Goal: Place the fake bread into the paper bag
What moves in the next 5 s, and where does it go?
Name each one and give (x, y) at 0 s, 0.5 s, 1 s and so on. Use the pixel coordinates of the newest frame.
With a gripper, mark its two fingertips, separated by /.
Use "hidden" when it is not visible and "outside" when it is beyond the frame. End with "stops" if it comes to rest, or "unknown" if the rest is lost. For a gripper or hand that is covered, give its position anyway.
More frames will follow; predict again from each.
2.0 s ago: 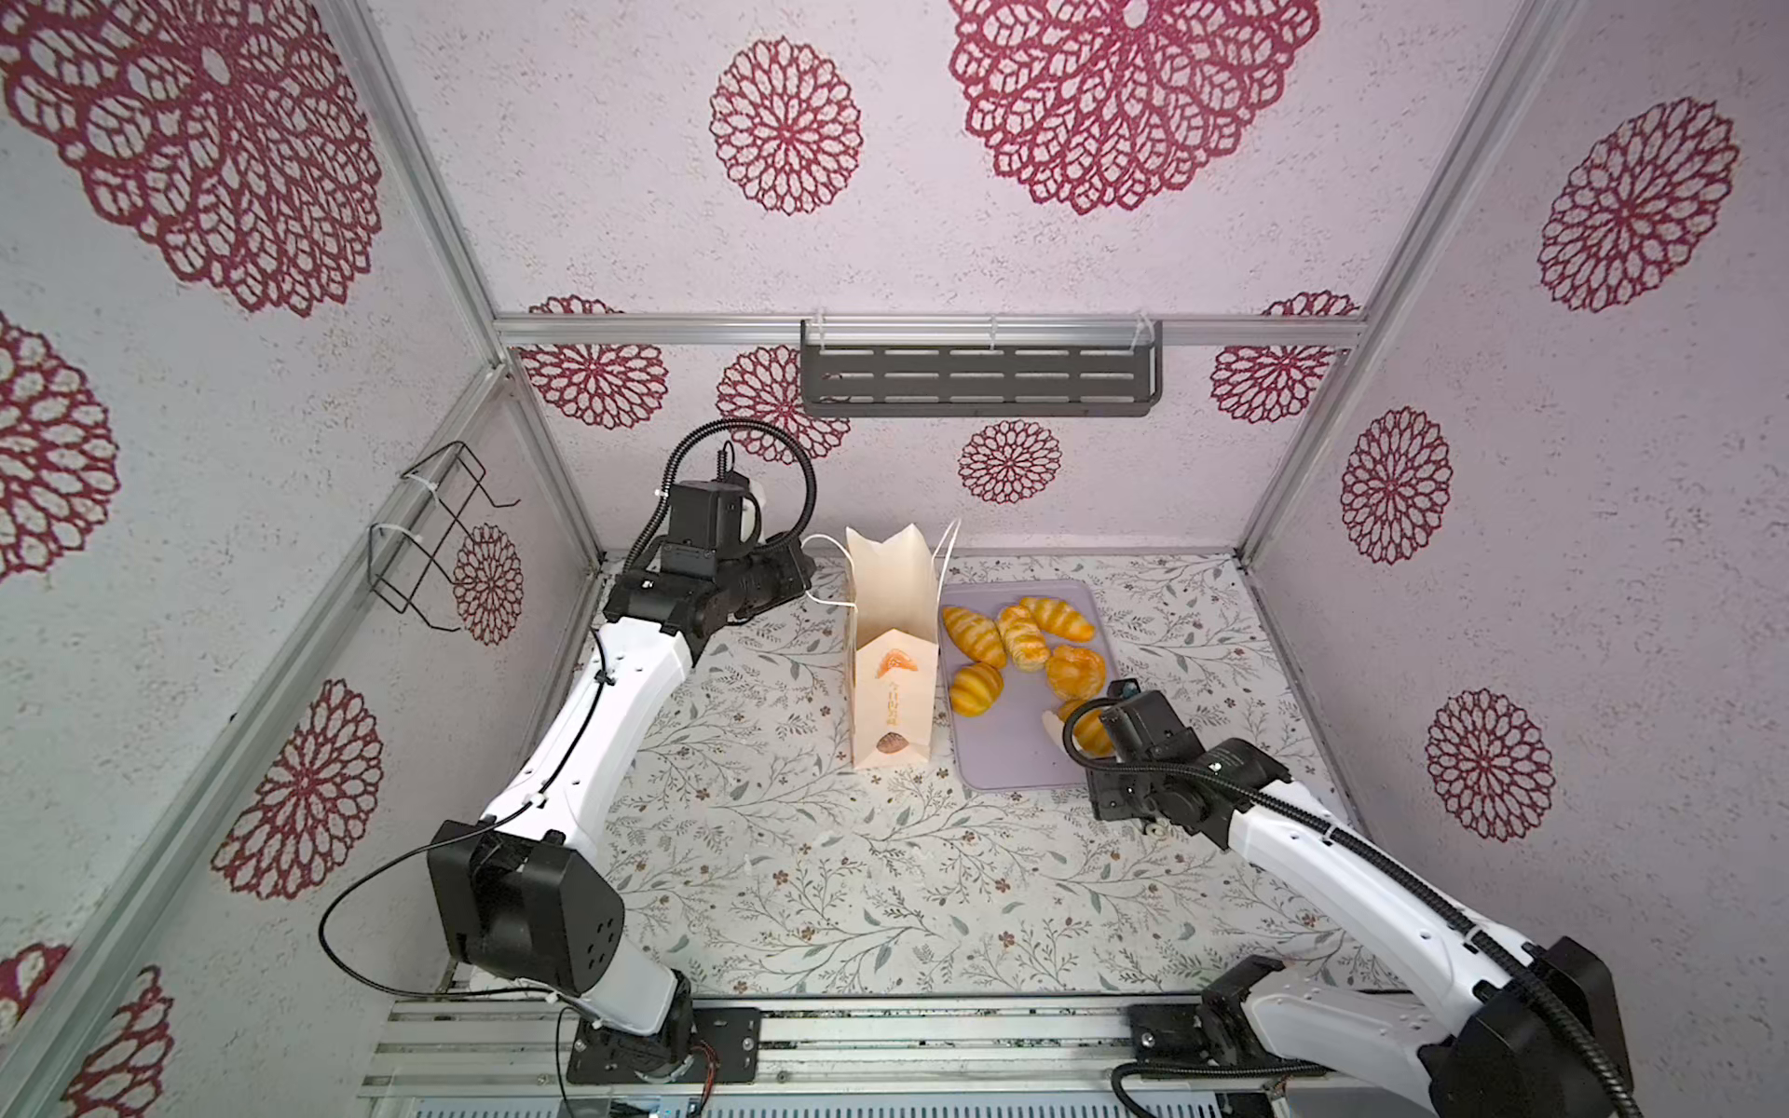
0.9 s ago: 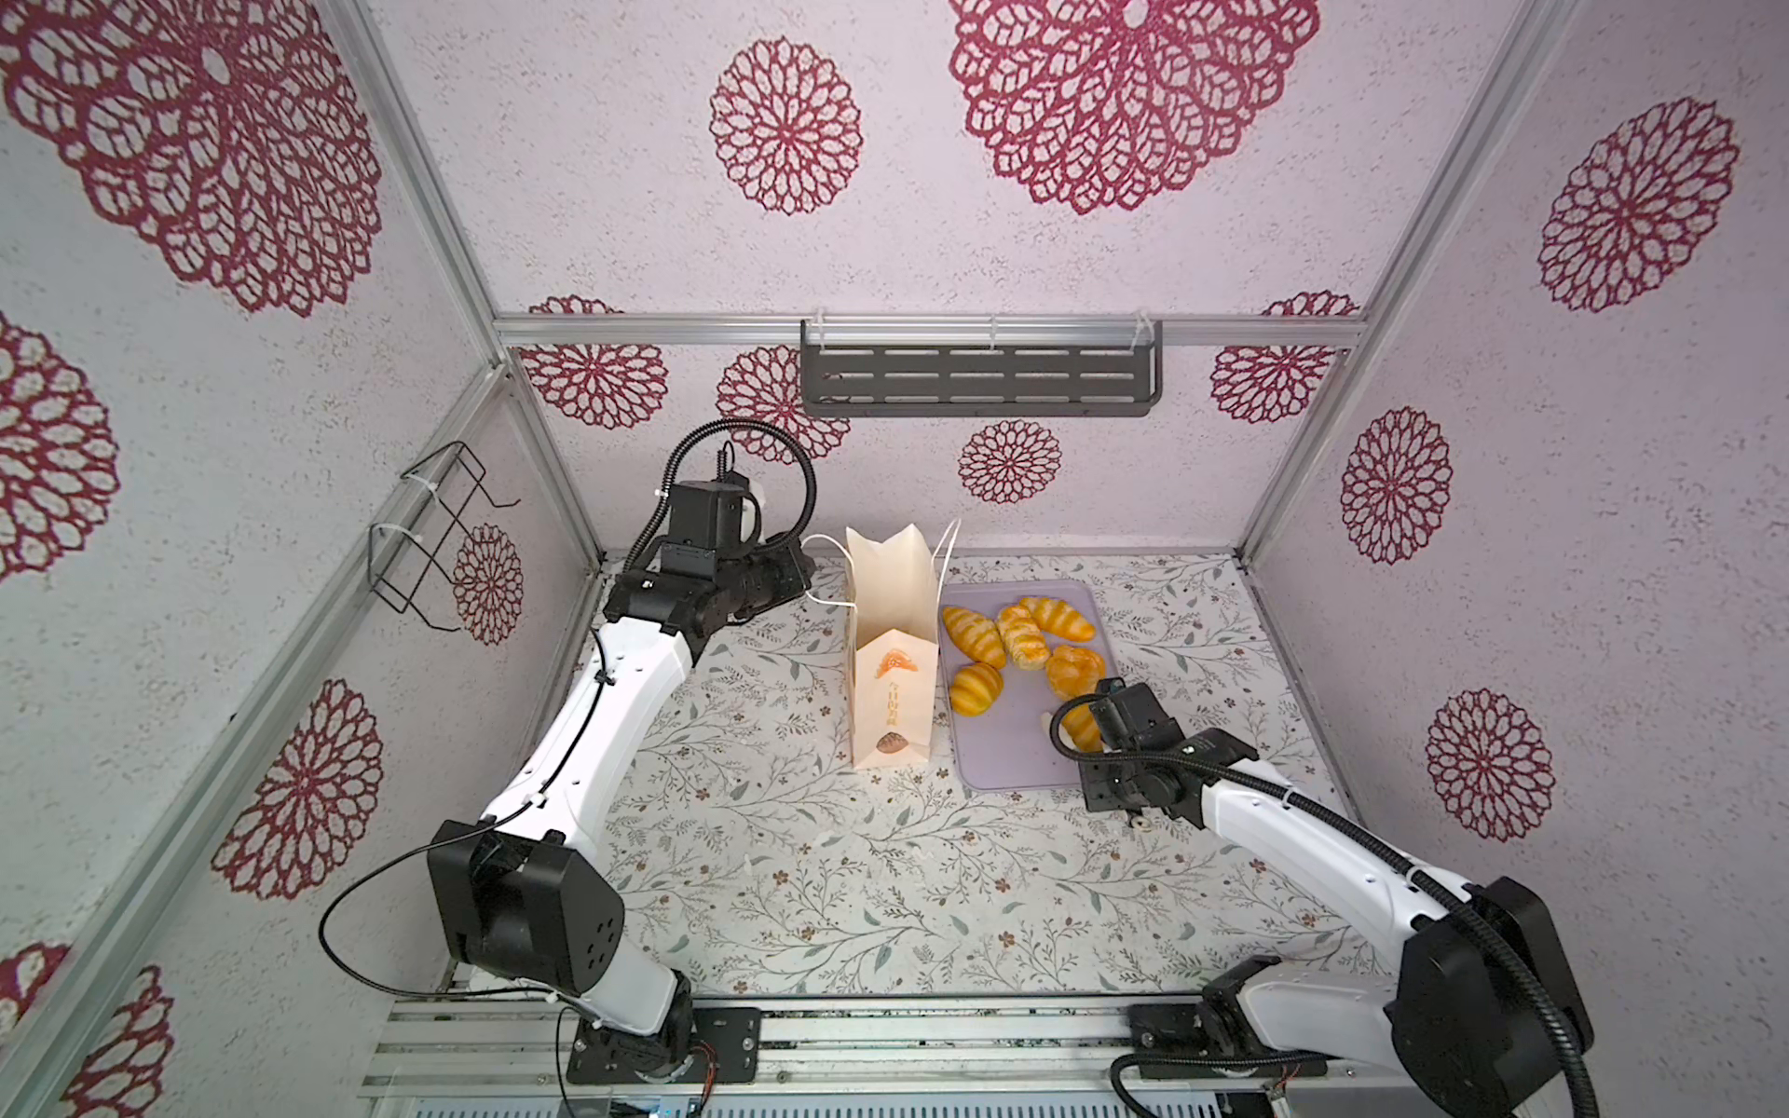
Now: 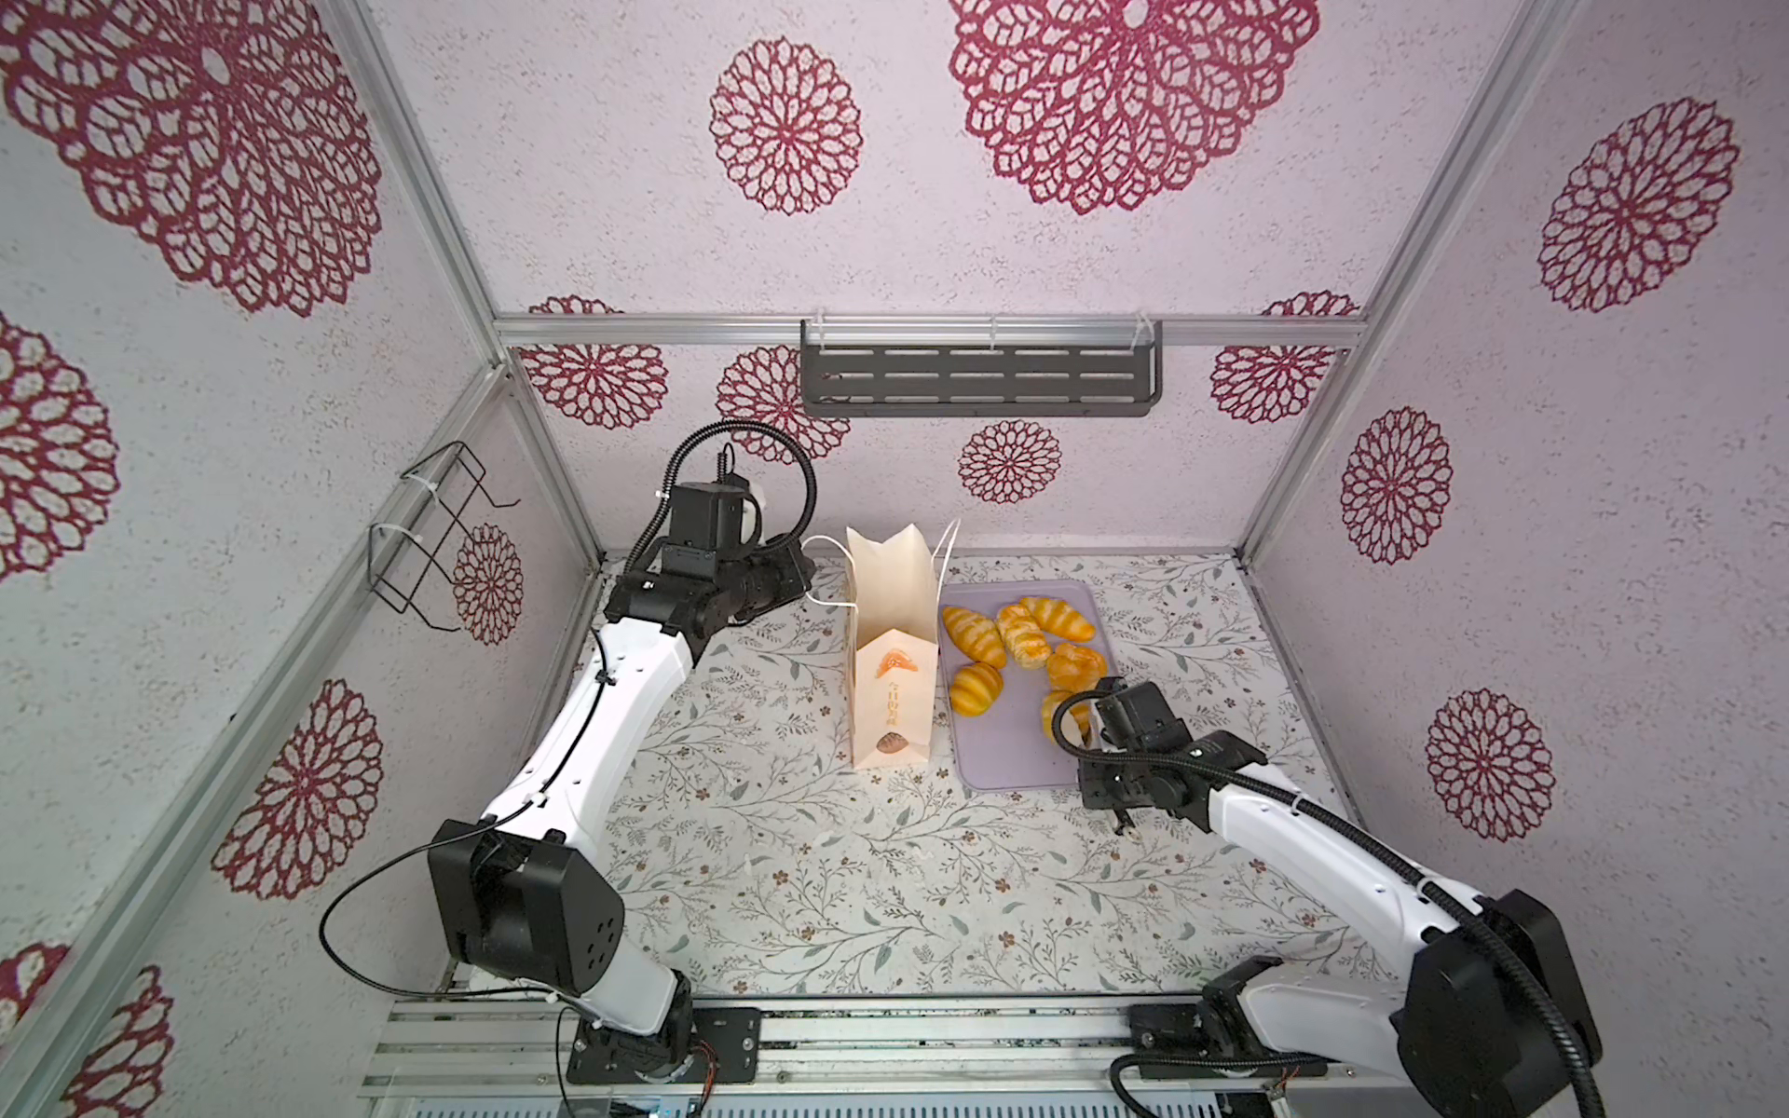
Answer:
ridged golden pastry: (1068, 718) (1068, 707) (1072, 688) (1071, 654) (1069, 608) (1057, 554) (997, 535) (929, 540) (897, 548) (897, 577) hidden
robot's right gripper: (1085, 780)/(1105, 780) (1088, 773)/(1106, 774) (1085, 766)/(1101, 770) (1077, 731)/(1091, 735) (1085, 710)/(1099, 713) (1074, 658)/(1087, 659) (1018, 643)/(1031, 642) (964, 650)/(977, 647) (942, 650)/(957, 646) (939, 667)/(954, 663) (934, 665)/(964, 657)

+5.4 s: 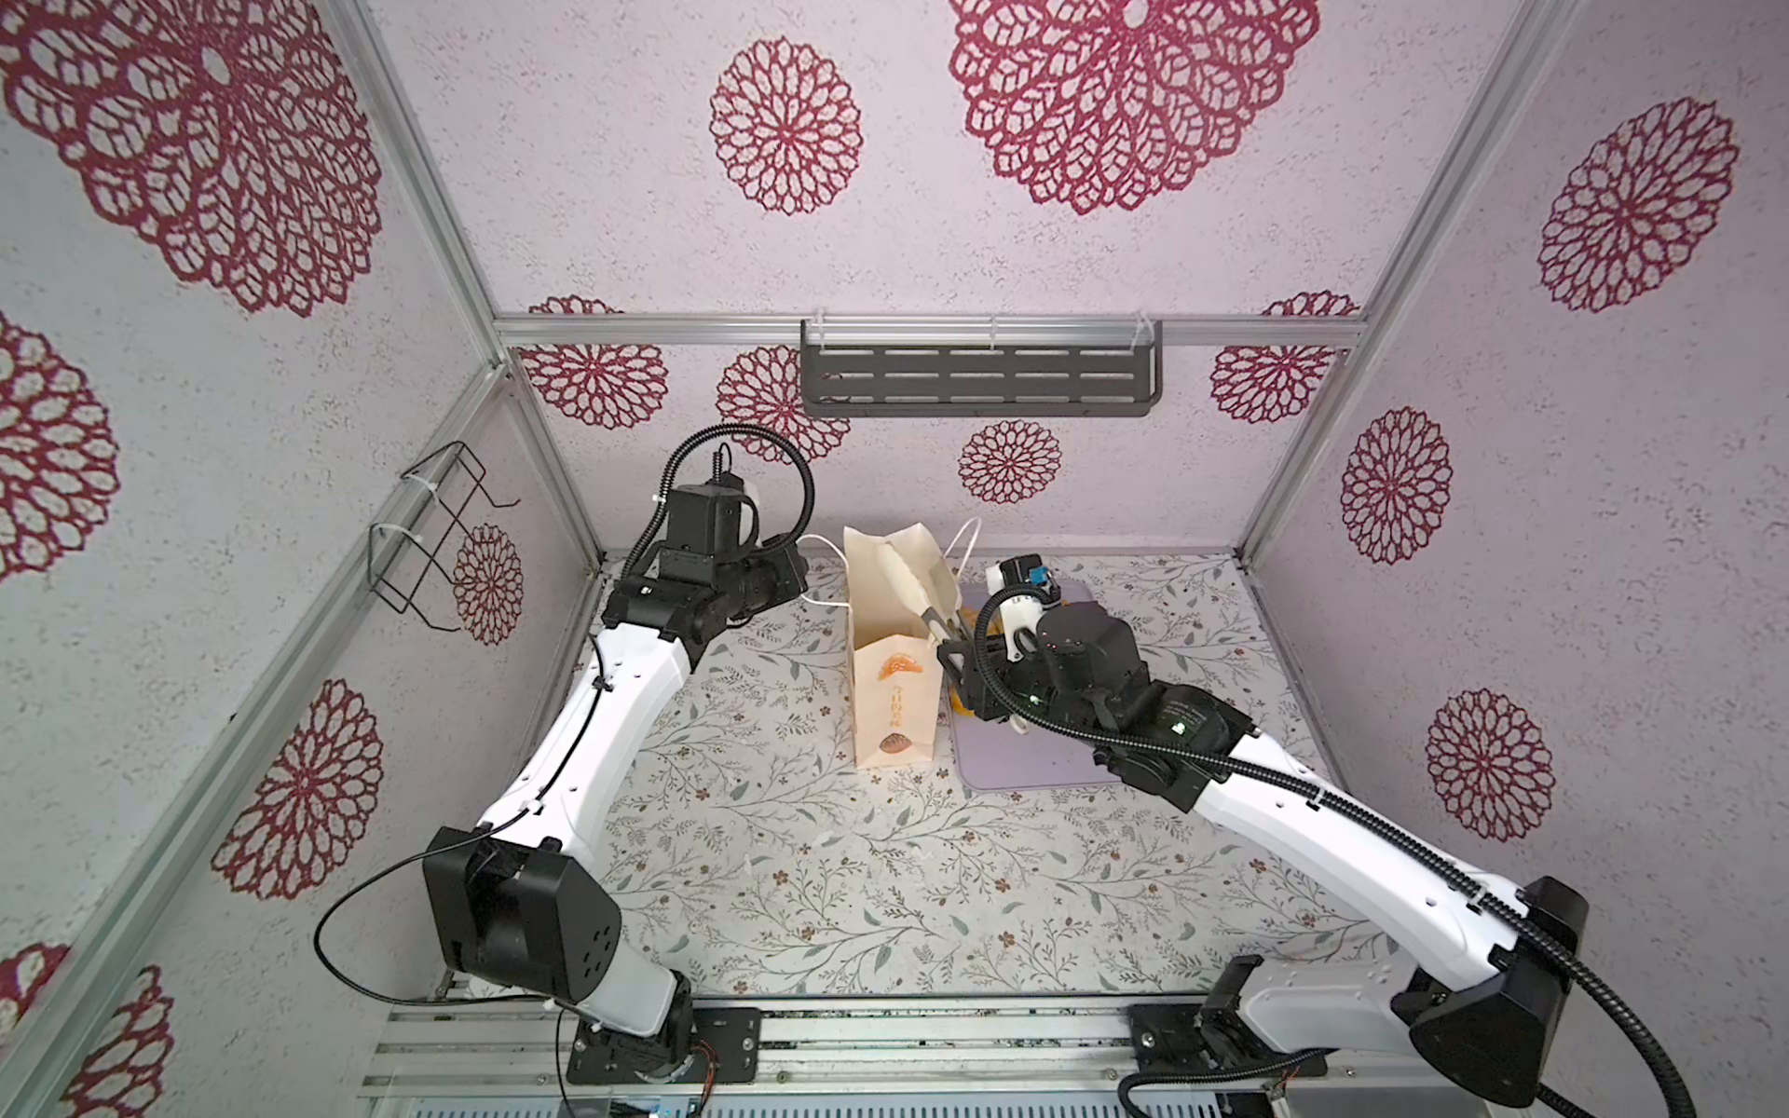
robot's right gripper: (940, 652)/(975, 644) (960, 631)/(995, 624) (1018, 619)/(1055, 613) (1081, 630)/(1119, 631) (1080, 668)/(1119, 666) (1052, 702)/(1088, 700) (1021, 726)/(1055, 727) (1006, 707)/(1038, 710) (988, 702)/(1021, 706) stops

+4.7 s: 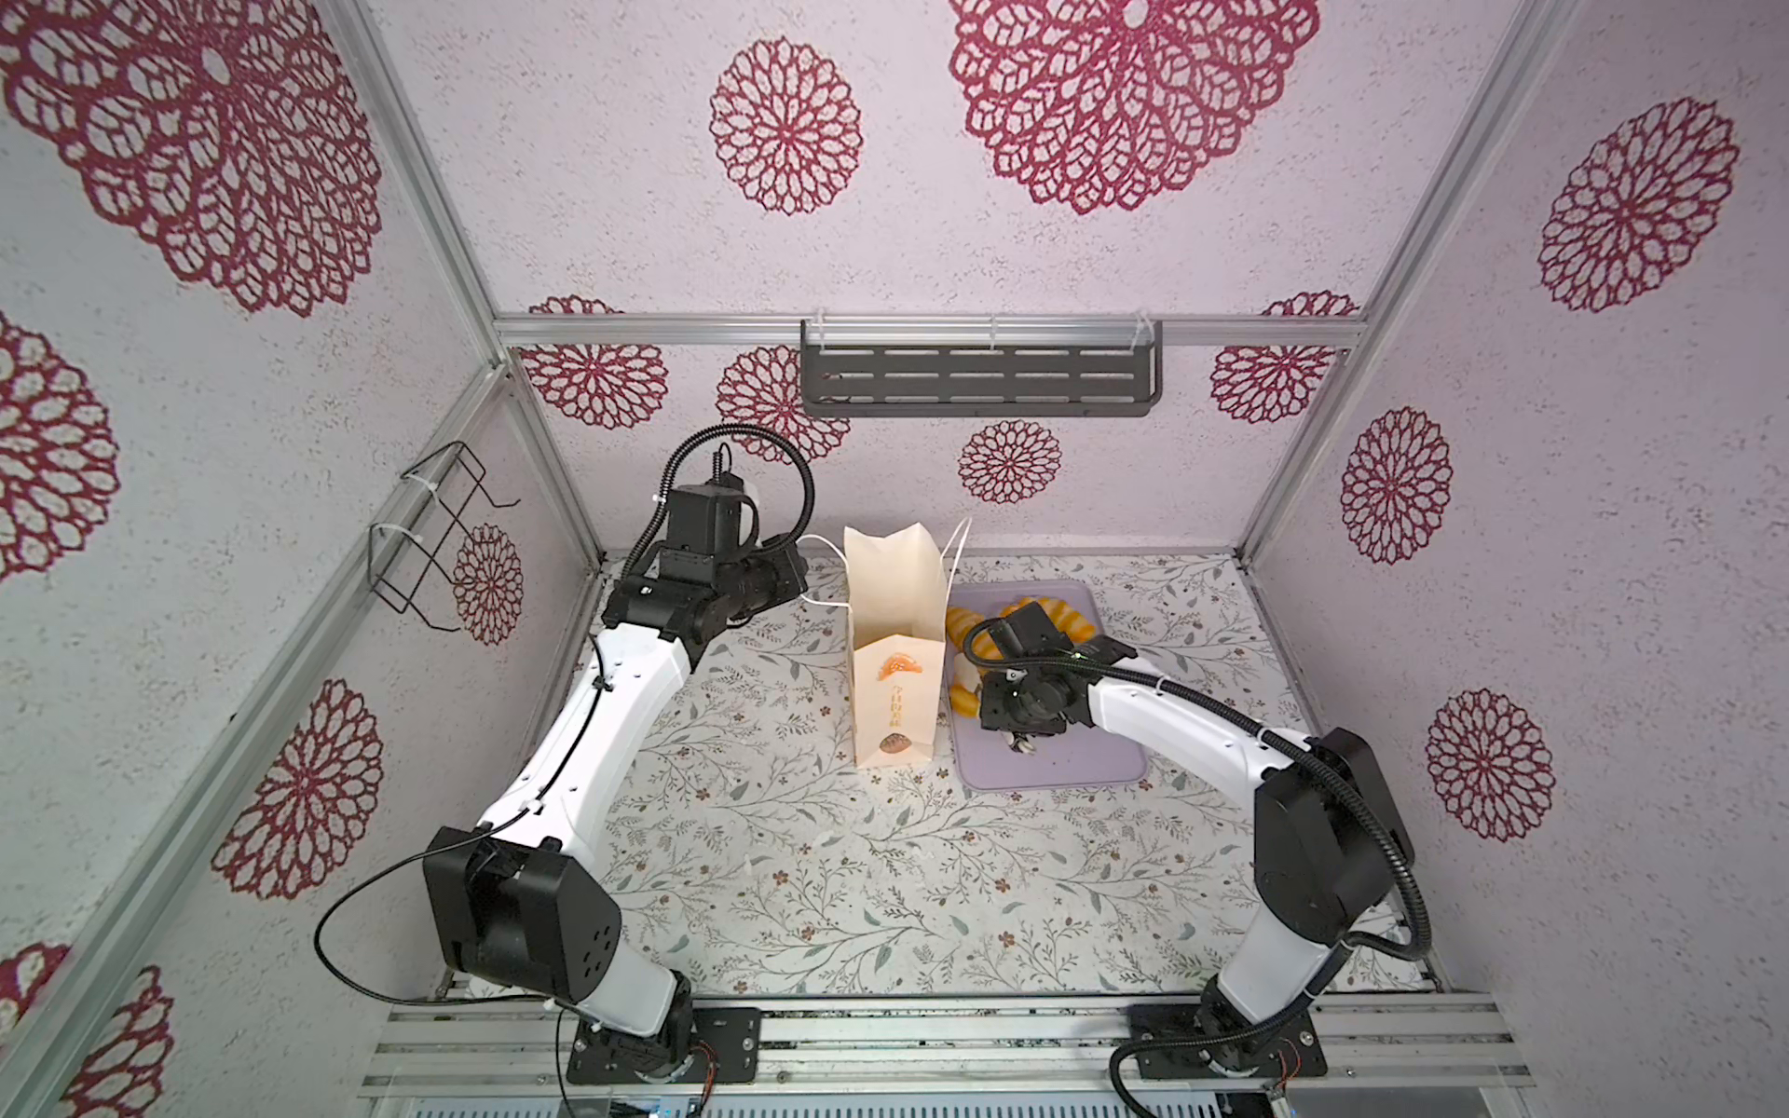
round striped yellow bun: (973, 688) (973, 688) (974, 688) (980, 689) (984, 683) (984, 669) (987, 637) (995, 599) (1002, 566) (1002, 547) (981, 518)
robot's right gripper: (983, 713)/(1015, 717) (985, 713)/(1011, 716) (990, 723)/(1006, 725) (1002, 727)/(1018, 729) (1014, 730)/(1030, 733) (1016, 720)/(1032, 723) (1020, 696)/(1035, 699) (1029, 678)/(1044, 682) (1036, 646)/(1051, 649) (1034, 631)/(1049, 634) (1022, 608)/(1037, 610)

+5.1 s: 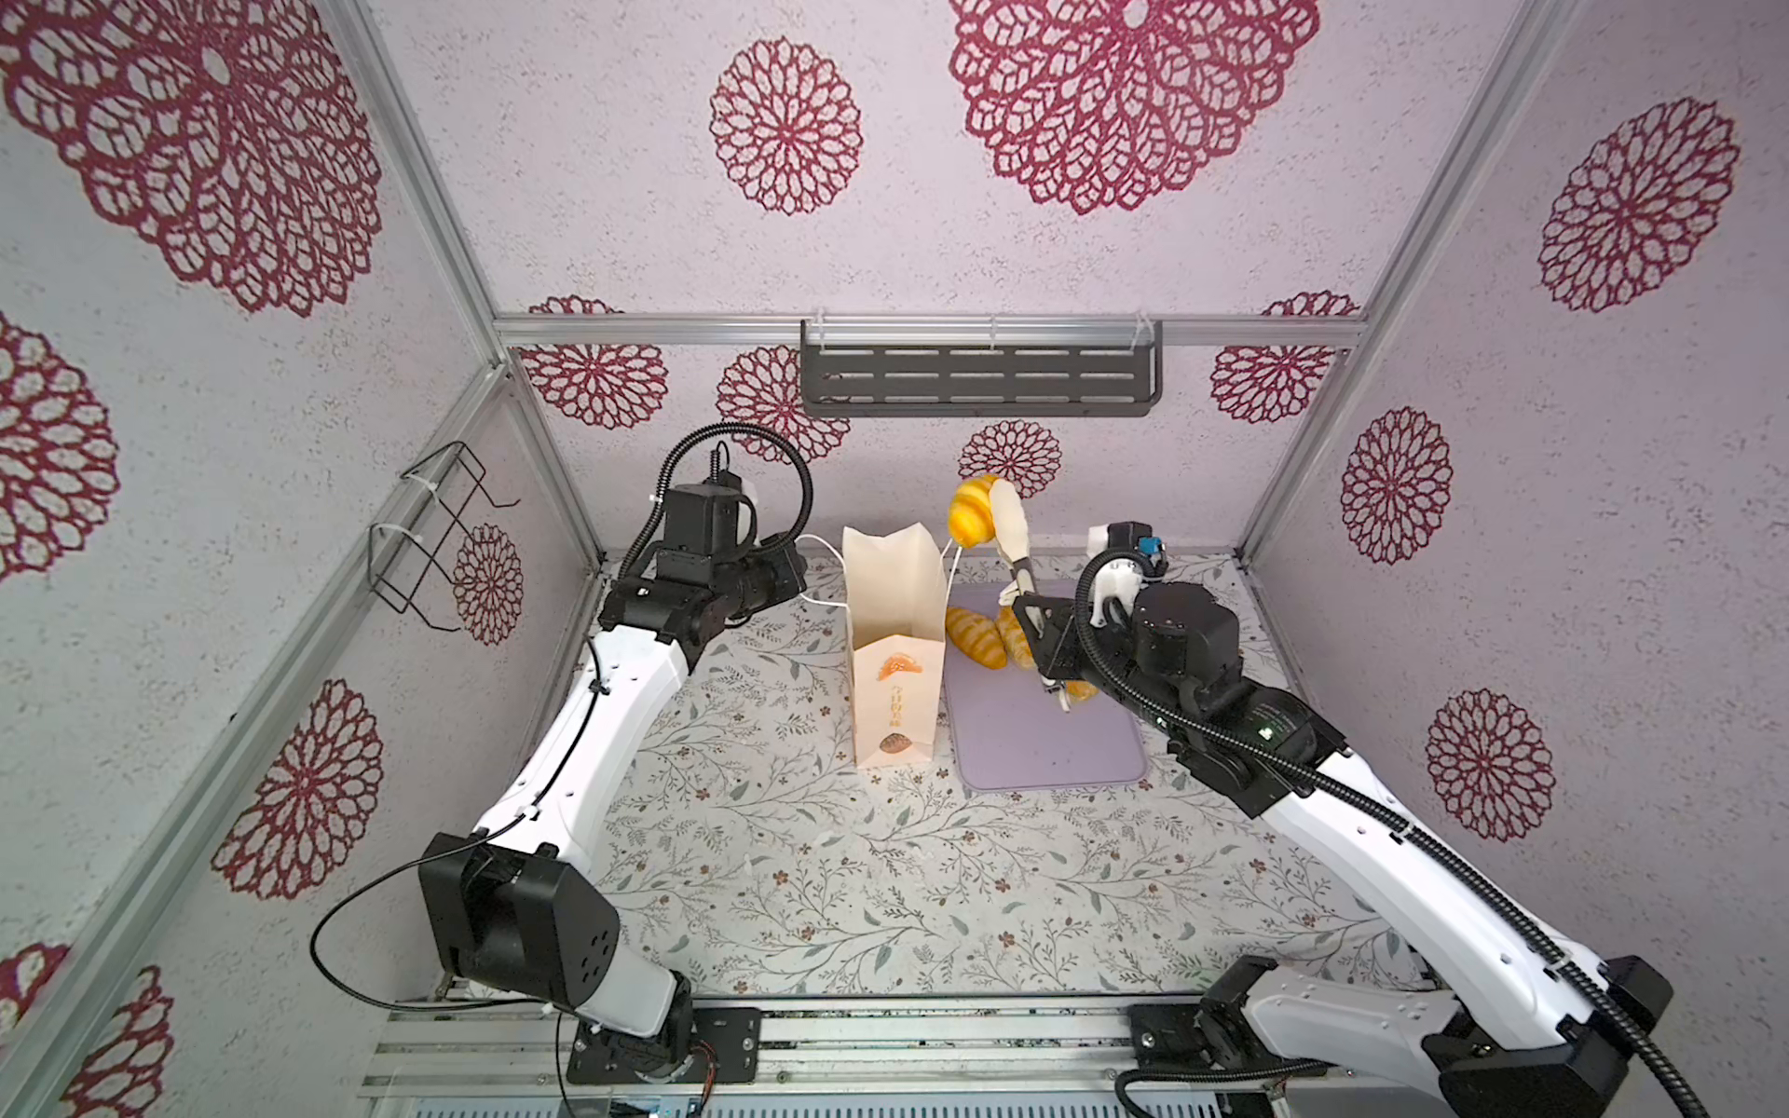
round striped yellow bun: (976, 511) (936, 514) (889, 533) (889, 565) (898, 577) (903, 581) (883, 609) (897, 615) stops
robot's right gripper: (1015, 604)/(1030, 605) (982, 607)/(998, 607) (943, 622)/(959, 619) (937, 643)/(954, 639) (947, 652)/(964, 648) (947, 656)/(964, 652) (930, 659)/(961, 654) (931, 648)/(965, 644) (938, 638)/(972, 635) (976, 634)/(1012, 631) (1058, 630)/(1101, 630)

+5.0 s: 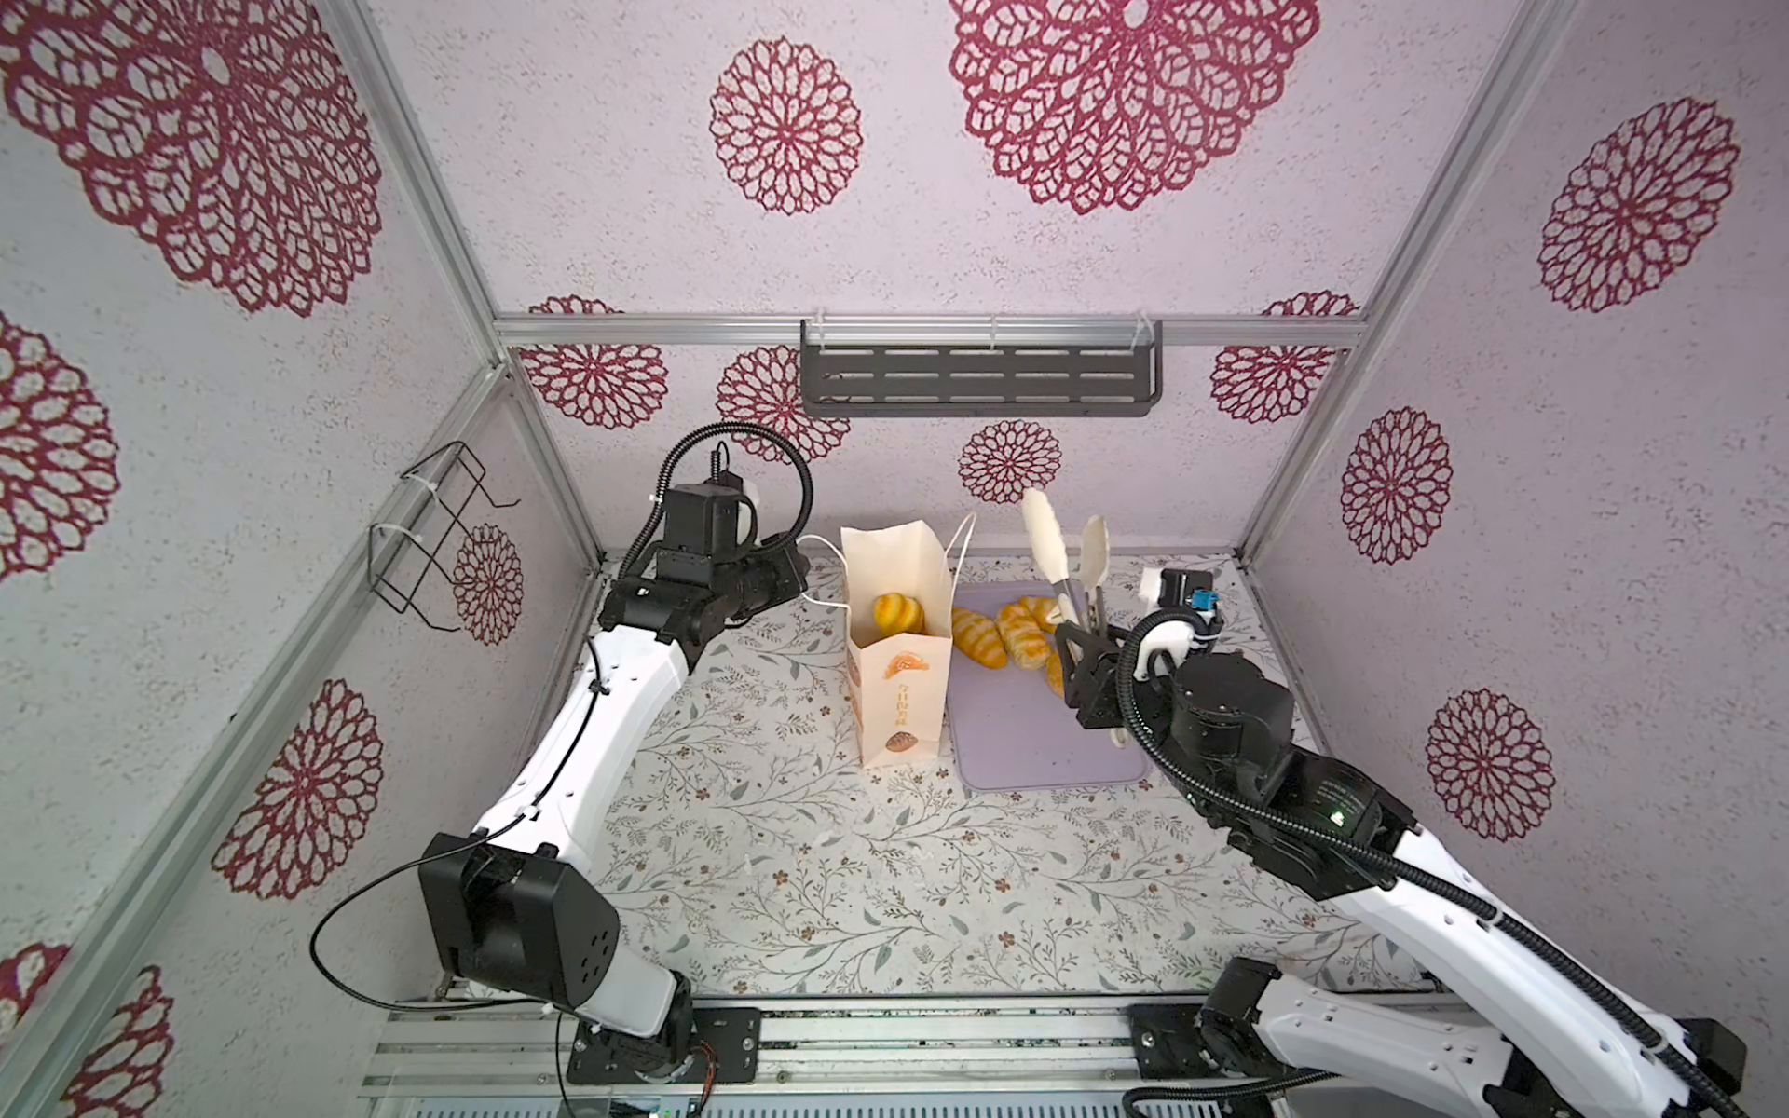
robot's right gripper: (1058, 630)/(1101, 630) (1107, 645)/(1151, 651) (1089, 669)/(1134, 677) (1088, 701)/(1136, 707) (1087, 727)/(1137, 727) (1079, 736)/(1128, 731) (1070, 742)/(1117, 732) (1067, 735)/(1110, 725) stops

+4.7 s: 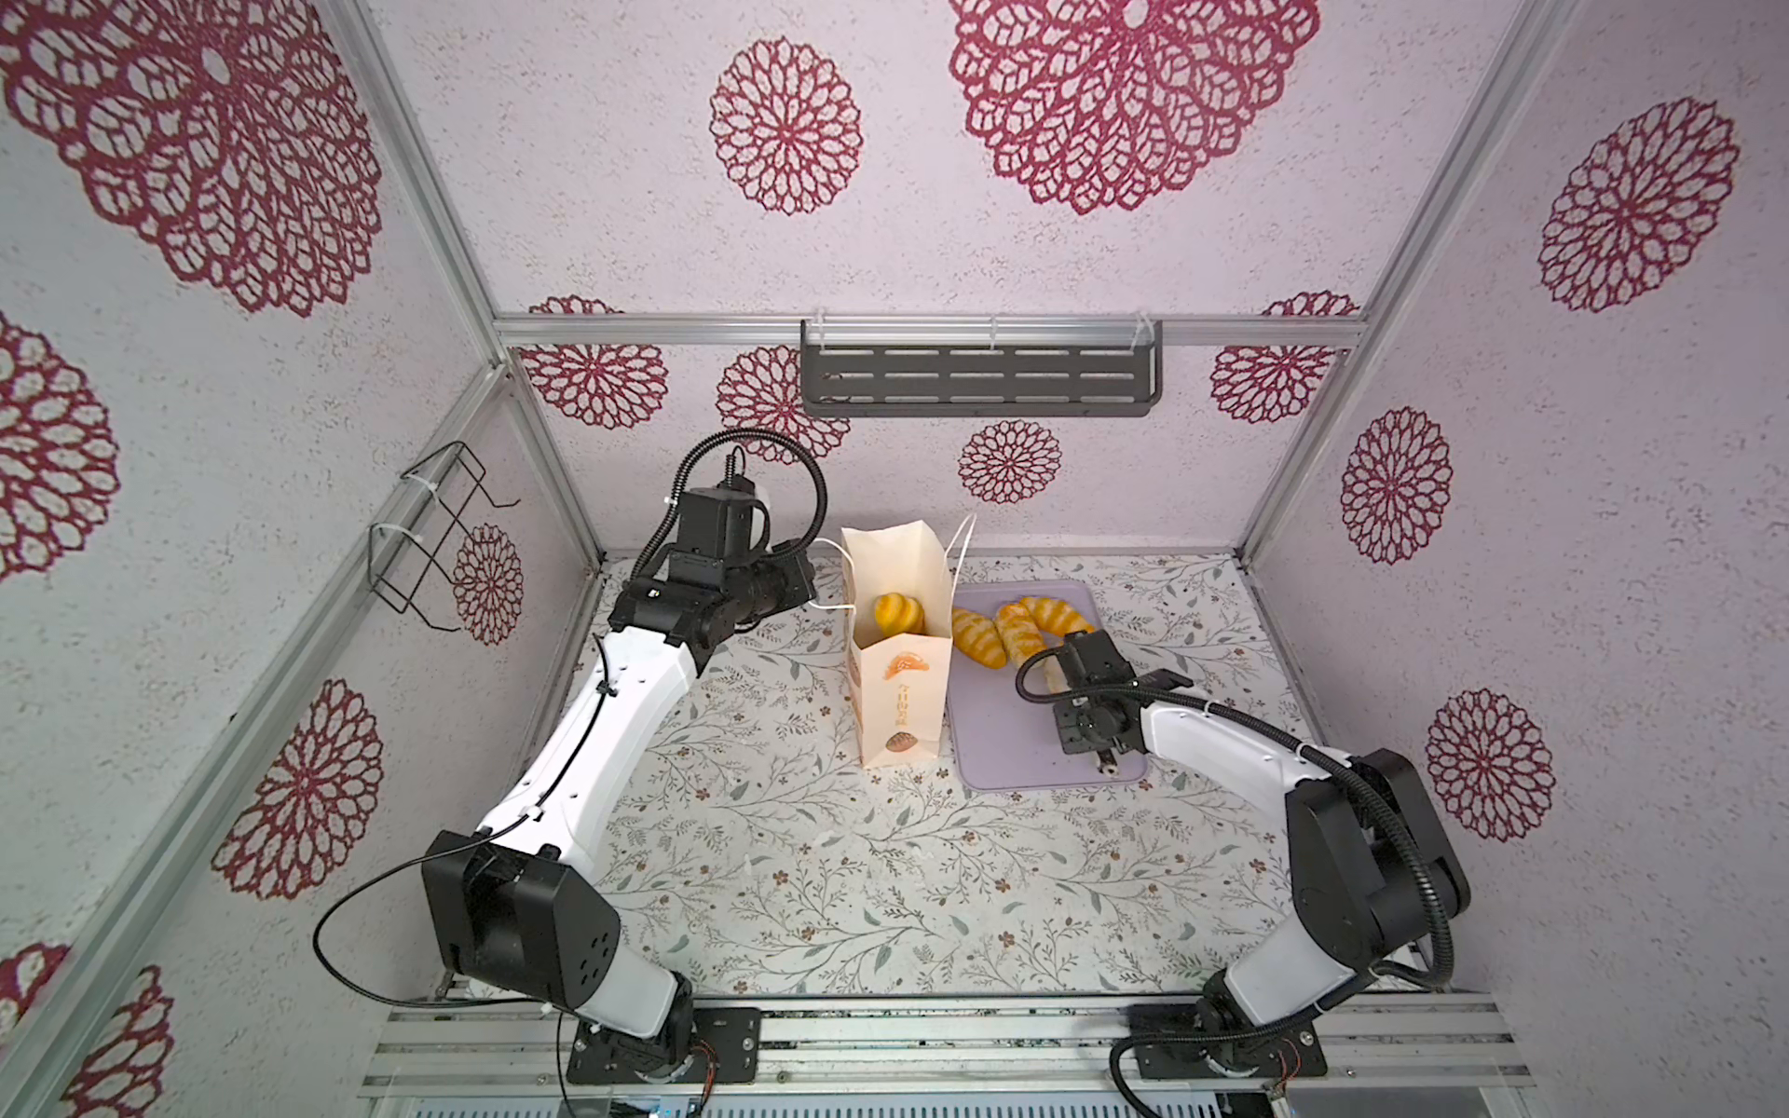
flaky orange and cream pastry: (1068, 676) (1071, 671) (1088, 653) (1090, 626) (1086, 610) (1082, 602) (1079, 589) (1070, 571) (1034, 557) (1001, 542) (965, 530)
robot's right gripper: (1077, 728)/(1097, 724) (1081, 727)/(1099, 724) (1091, 713)/(1110, 713) (1093, 702)/(1111, 703) (1092, 689)/(1110, 691) (1087, 682)/(1104, 685) (1083, 671)/(1099, 674) (1074, 662)/(1090, 665) (1043, 658)/(1058, 659) (1022, 628)/(1038, 628) (985, 628)/(1001, 626)

